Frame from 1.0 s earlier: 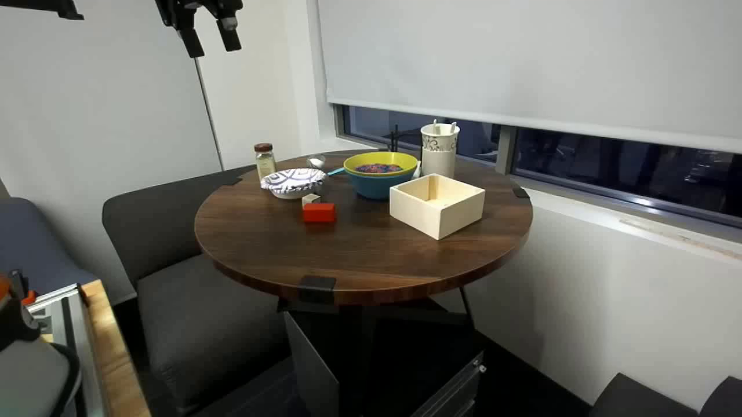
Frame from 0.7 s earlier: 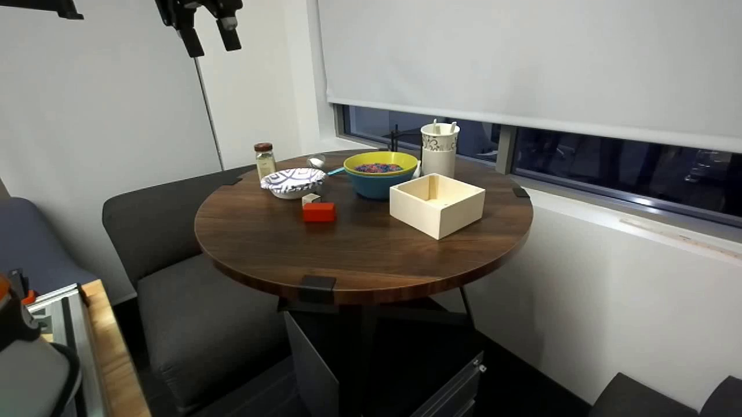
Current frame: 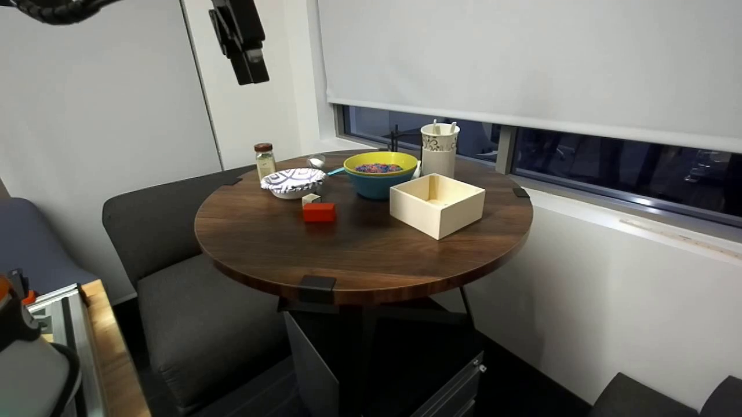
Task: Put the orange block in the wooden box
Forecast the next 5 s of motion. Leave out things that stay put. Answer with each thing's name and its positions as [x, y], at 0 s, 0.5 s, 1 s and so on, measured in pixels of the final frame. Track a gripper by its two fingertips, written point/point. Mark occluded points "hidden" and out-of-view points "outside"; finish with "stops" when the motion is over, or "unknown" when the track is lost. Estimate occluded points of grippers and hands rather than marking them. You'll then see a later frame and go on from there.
orange block: [319, 213] [319, 213] [319, 213] [319, 213] [319, 213] [319, 213] [325, 209] [377, 148] [407, 136] [432, 167] [443, 189]
gripper: [264, 84]/[249, 86] [288, 154]/[289, 142] [297, 206]/[307, 184] [304, 228]/[314, 205] [312, 222]/[320, 200] [316, 226]/[321, 211] [323, 217]/[326, 209] [376, 157]/[379, 148] [407, 141]/[411, 131] [430, 178]/[435, 168] [438, 197]/[443, 186]

